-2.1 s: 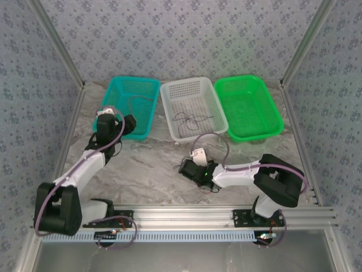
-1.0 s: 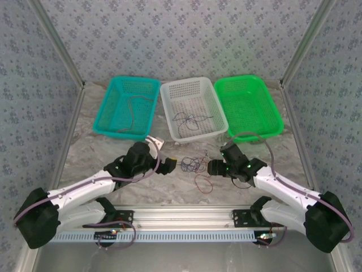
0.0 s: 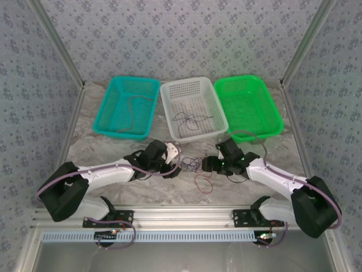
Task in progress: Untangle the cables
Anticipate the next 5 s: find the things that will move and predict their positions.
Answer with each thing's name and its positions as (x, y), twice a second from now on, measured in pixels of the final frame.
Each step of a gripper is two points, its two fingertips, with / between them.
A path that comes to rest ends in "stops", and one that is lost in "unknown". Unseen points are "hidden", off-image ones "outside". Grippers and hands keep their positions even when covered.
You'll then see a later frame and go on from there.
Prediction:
red cable: (203, 179) (203, 179) (203, 178) (203, 176) (203, 175) (203, 175) (201, 169) (198, 162) (196, 158) stops
black cable: (191, 163) (191, 162) (188, 153) (186, 146) (189, 146) (189, 138) (188, 131) (190, 129) (193, 128) (194, 125) (195, 123)
black cable: (189, 164) (189, 164) (189, 163) (189, 162) (189, 162) (189, 162) (188, 160) (186, 156) (185, 153) stops
white cable: (199, 164) (199, 164) (199, 164) (199, 164) (199, 163) (200, 162) (202, 156) (203, 151) (202, 150) (201, 147) (201, 145)
white cable: (198, 167) (198, 167) (197, 167) (197, 167) (197, 167) (197, 166) (199, 162) (200, 158) (200, 157) (200, 155) (199, 153)
robot's left gripper: (172, 160)/(179, 168) (180, 158)/(181, 158) (176, 141)/(176, 141) (174, 127)/(175, 128) (178, 127)/(179, 128) (179, 126)/(180, 127) (164, 125)/(165, 126) (156, 127)/(164, 132) (170, 138)/(182, 147) (184, 145)/(195, 157) (195, 132)/(208, 145)
robot's right gripper: (204, 166)/(216, 169) (199, 164)/(213, 167) (199, 163)/(213, 166) (203, 160)/(219, 162) (207, 153)/(225, 149) (196, 154)/(209, 149) (200, 129)/(201, 129) (203, 116)/(203, 116) (201, 117)/(201, 117) (202, 108)/(203, 108) (202, 108)/(202, 108)

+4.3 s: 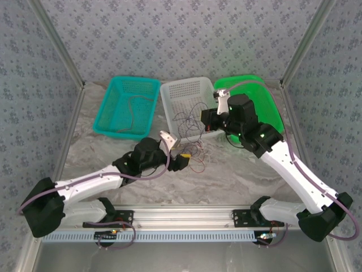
red cable: (196, 158) (196, 157) (197, 156) (198, 152) (200, 148) (202, 148) (205, 153) (206, 159) (207, 161) stops
black cable: (194, 126) (195, 124) (196, 121) (200, 117) (204, 114) (208, 113) (211, 113) (214, 107) stops
black cable: (187, 151) (186, 152) (184, 152) (186, 149) (188, 146) (189, 144) (188, 145) (187, 151) (187, 152) stops
white cable: (201, 148) (201, 146) (201, 143) (205, 138) (207, 135) (207, 135) (206, 136) (209, 136) (212, 135) stops
white cable: (200, 156) (199, 154) (199, 152) (201, 148) (203, 144) (204, 144) (204, 146) (205, 149) (208, 151) stops
robot's left gripper: (179, 145)/(190, 156) (193, 140)/(205, 153) (199, 124)/(212, 137) (208, 131)/(214, 136) (203, 143)/(206, 146) (198, 147)/(203, 151) (199, 147)/(199, 147) (191, 155)/(191, 155) (182, 157)/(188, 160) (177, 141)/(193, 152) (188, 134)/(200, 145)
robot's right gripper: (201, 113)/(202, 113) (202, 107)/(203, 107) (200, 107)/(201, 107) (201, 103)/(202, 103) (212, 94)/(213, 94) (216, 95)/(217, 95) (218, 94)/(219, 94) (224, 88)/(225, 88) (230, 83)/(230, 83) (228, 87)/(229, 87) (227, 87)/(227, 87)

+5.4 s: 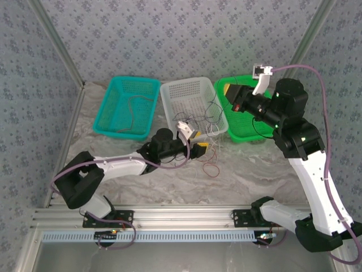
black cable: (216, 106) (216, 106) (231, 84) (222, 84) (203, 103) (192, 118) stops
white cable: (213, 135) (211, 135) (197, 148) (196, 150) (193, 150) (192, 149) (191, 147) (189, 145) (188, 142) (188, 137) (185, 138)
white cable: (208, 152) (208, 152) (203, 156) stops
robot's left gripper: (200, 134)/(208, 144) (207, 139)/(207, 139) (196, 150)/(196, 150) (192, 150)/(192, 150) (188, 151)/(188, 151) (186, 150)/(186, 150) (184, 147)/(184, 147) (184, 145)/(184, 145) (186, 141)/(186, 141) (181, 141)/(181, 141) (177, 139)/(177, 139)
robot's right gripper: (226, 86)/(226, 86) (226, 86)/(227, 86) (242, 68)/(242, 68) (223, 68)/(224, 68) (203, 88)/(204, 88) (193, 99)/(206, 103) (200, 111)/(212, 112) (193, 141)/(206, 137) (194, 137)/(203, 135) (204, 128)/(211, 127) (204, 131)/(217, 129)

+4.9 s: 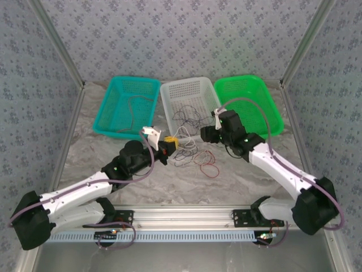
white cable: (184, 139) (188, 137) (192, 137) (196, 135) (200, 129) (202, 123) (201, 120) (201, 119) (200, 119) (205, 117) (210, 114)
robot's left gripper: (177, 140)/(177, 140) (182, 137)/(182, 137) (189, 138)/(189, 138) (186, 139)/(189, 141) (176, 135)/(184, 139) (190, 144)/(199, 150) (198, 141)/(206, 145) (201, 134)/(209, 137) (201, 134)/(204, 135) (205, 137)/(205, 137) (212, 157)/(212, 157)
robot's right gripper: (203, 131)/(215, 129) (200, 135)/(214, 131) (194, 134)/(205, 131) (203, 131)/(204, 131) (208, 132)/(208, 132) (206, 124)/(207, 124) (206, 120)/(206, 120) (205, 120)/(205, 120) (205, 118)/(205, 119) (207, 115)/(207, 115) (215, 107)/(215, 107)

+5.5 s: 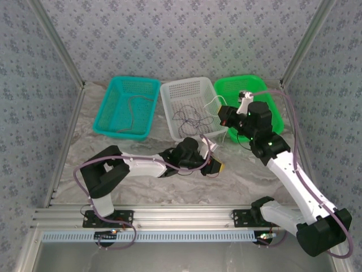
white cable: (216, 112) (218, 112) (215, 114) (214, 114) (214, 116) (217, 122) (224, 120) (235, 104) (238, 119) (239, 123) (239, 124)
robot's left gripper: (223, 166)/(223, 167) (200, 154)/(210, 162) (190, 129)/(200, 133) (205, 122)/(212, 126) (211, 121)/(211, 121) (201, 120)/(201, 120) (190, 110)/(196, 115) (169, 106)/(191, 116) (163, 126)/(184, 134) (156, 137)/(176, 144) (155, 140)/(175, 146)
robot's right gripper: (220, 108)/(220, 108) (224, 110)/(224, 110) (219, 114)/(220, 114) (218, 114)/(218, 114) (218, 121)/(218, 121) (220, 131)/(220, 132) (222, 132)/(222, 132) (240, 100)/(241, 100) (243, 106)/(246, 107) (242, 106)/(254, 109) (216, 130)/(227, 132)

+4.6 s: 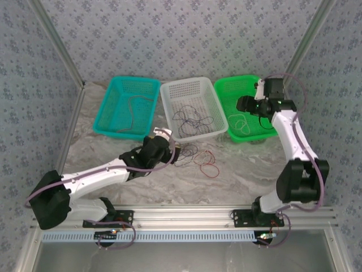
red cable: (208, 164) (208, 164) (208, 164) (208, 164) (208, 164) (208, 162) (201, 165) (199, 166) (199, 167) (198, 167) (195, 166)
white cable: (200, 157) (200, 157) (200, 157) (200, 157) (200, 157) (200, 154) (201, 152) (202, 150) (203, 149) (201, 148) (196, 148)
robot's left gripper: (156, 140)/(176, 147) (156, 140)/(175, 146) (157, 141)/(176, 146) (157, 141)/(176, 146) (157, 140)/(176, 146) (157, 139)/(177, 145) (172, 139)/(188, 148) (189, 138)/(202, 148) (199, 138)/(201, 139) (197, 132)/(198, 133) (197, 129)/(198, 130)
robot's right gripper: (239, 105)/(252, 108) (214, 136)/(225, 137) (205, 155)/(214, 156) (199, 158)/(208, 160) (204, 159)/(205, 159) (207, 150)/(207, 150) (208, 147)/(208, 147) (205, 148)/(205, 148) (207, 147)/(207, 147) (208, 149)/(213, 147) (210, 147)/(226, 143)

